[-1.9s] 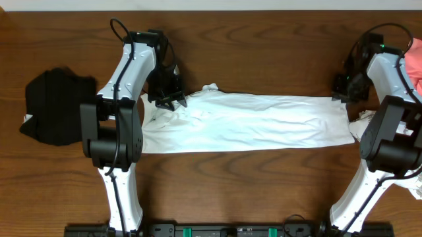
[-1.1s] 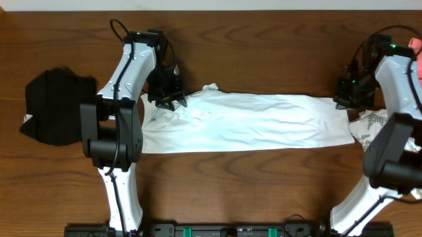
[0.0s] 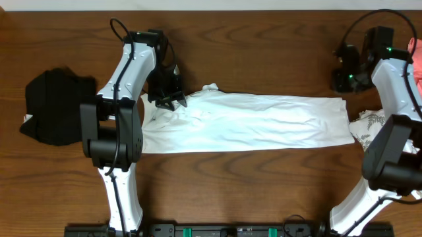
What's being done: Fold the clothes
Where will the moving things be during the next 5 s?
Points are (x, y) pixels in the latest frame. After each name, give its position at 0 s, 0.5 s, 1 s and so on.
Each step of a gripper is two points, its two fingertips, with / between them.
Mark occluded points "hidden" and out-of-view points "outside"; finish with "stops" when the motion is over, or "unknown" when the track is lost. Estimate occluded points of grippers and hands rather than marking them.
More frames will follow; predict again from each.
robot's left gripper: (175, 109)/(186, 106) (175, 109)/(186, 106) (175, 108)/(186, 106) (175, 108)/(186, 106) (175, 108)/(186, 106) (175, 108)/(186, 105) (175, 110)/(185, 108) (176, 116)/(183, 115) (178, 78)/(190, 76) (179, 74)/(193, 72) (185, 104)/(201, 103)
robot's right gripper: (330, 86)/(334, 86) (306, 95)/(315, 92) (300, 99)/(314, 91) (299, 102)/(313, 95) (308, 100)/(308, 100) (310, 98)/(310, 98) (308, 114)/(309, 114) (305, 117)/(307, 117) (296, 108)/(303, 106) stops

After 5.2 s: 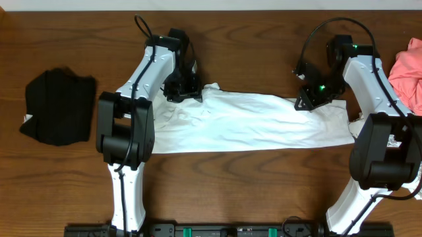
white shirt: (239, 121) (239, 121) (239, 125) (238, 129) (238, 130) (238, 130) (238, 127) (239, 125) (239, 124) (239, 124) (242, 122)
robot's left gripper: (186, 101)/(202, 101) (194, 98)/(195, 98) (187, 112)/(190, 112) (185, 139)/(194, 139) (181, 134)/(190, 134) (180, 131)/(192, 131) stops
robot's right gripper: (296, 108)/(301, 106) (296, 108)/(301, 106) (296, 108)/(301, 106) (296, 109)/(301, 107) (298, 107)/(302, 105) (300, 117)/(305, 116) (305, 90)/(314, 90) (315, 92)/(326, 94) (318, 96)/(328, 98) (319, 100)/(319, 100) (325, 76)/(325, 76)

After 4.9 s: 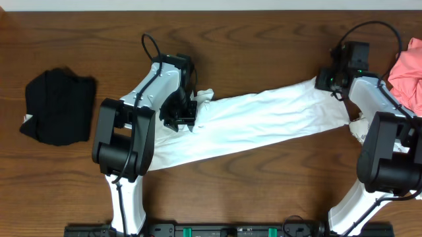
robot's left gripper: (180, 131)/(192, 131) (180, 131)/(192, 131) (180, 131)/(192, 131) (180, 131)/(192, 131) (180, 130)/(192, 130) (180, 130)/(192, 130) (179, 120)/(191, 121) (173, 91)/(194, 93) (173, 99)/(194, 100) (178, 109)/(188, 110) (175, 111)/(183, 112)
robot's right gripper: (324, 78)/(324, 78) (327, 71)/(327, 71) (342, 97)/(343, 97) (341, 107)/(342, 107) (345, 85)/(346, 85) (311, 104)/(312, 104) stops

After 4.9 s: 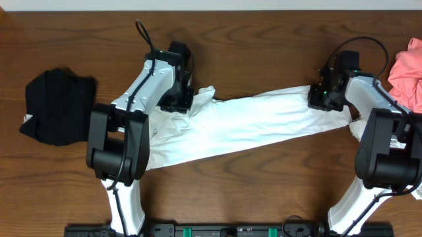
robot's left gripper: (176, 111)/(184, 113) (177, 110)/(178, 110) (172, 106)/(172, 106) (161, 132)/(176, 133) (169, 105)/(184, 106) (159, 110)/(175, 111) (172, 113)/(172, 113) (179, 111)/(180, 111) (189, 143)/(190, 143) (174, 128)/(183, 130) (177, 120)/(186, 122)
robot's right gripper: (311, 104)/(312, 105) (311, 104)/(312, 105) (311, 104)/(312, 105) (311, 105)/(312, 105) (311, 105)/(312, 105) (311, 105)/(312, 105) (311, 105)/(312, 105) (311, 105)/(313, 105) (311, 105)/(313, 106) (311, 106)/(313, 106) (322, 109)/(323, 110)

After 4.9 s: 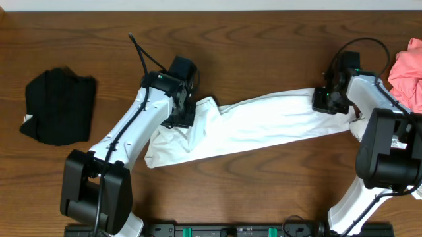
white shirt: (248, 126) (250, 125) (251, 125) (250, 125) (248, 122) (246, 118) stops
robot's left gripper: (176, 120)/(186, 122) (193, 116)/(202, 117) (206, 126)/(215, 127) (179, 135)/(191, 136) (166, 118)/(179, 118) (157, 117)/(170, 116) stops
robot's right gripper: (319, 109)/(320, 109) (324, 110)/(325, 110) (323, 109)/(325, 110) (323, 109)/(325, 110) (323, 109)/(324, 110) (314, 115)/(316, 115) (285, 90)/(288, 90) (248, 100)/(250, 100) (262, 113)/(264, 112) (289, 109)/(291, 109) (313, 109)/(316, 110)

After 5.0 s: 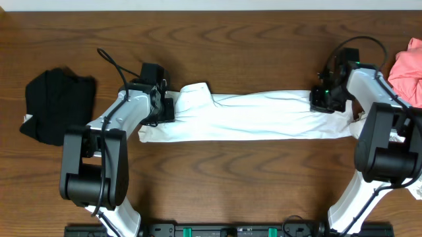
white shirt: (245, 116) (247, 116) (247, 115) (240, 115) (236, 115) (235, 115) stops
robot's left gripper: (158, 118)/(171, 117) (160, 118)/(173, 117) (160, 118)/(173, 117) (149, 115)/(162, 113) (142, 114)/(163, 111) (158, 81)/(176, 79) (179, 102)/(195, 101) (167, 92)/(184, 90) (165, 97)/(182, 95) stops
robot's right gripper: (313, 109)/(316, 110) (333, 111)/(336, 112) (341, 103)/(346, 105) (339, 105)/(345, 107) (330, 104)/(336, 105) (330, 105)/(336, 106) (330, 105)/(336, 107) (330, 105)/(337, 107) (328, 111)/(342, 118) (319, 114)/(331, 121) (323, 107)/(335, 114)

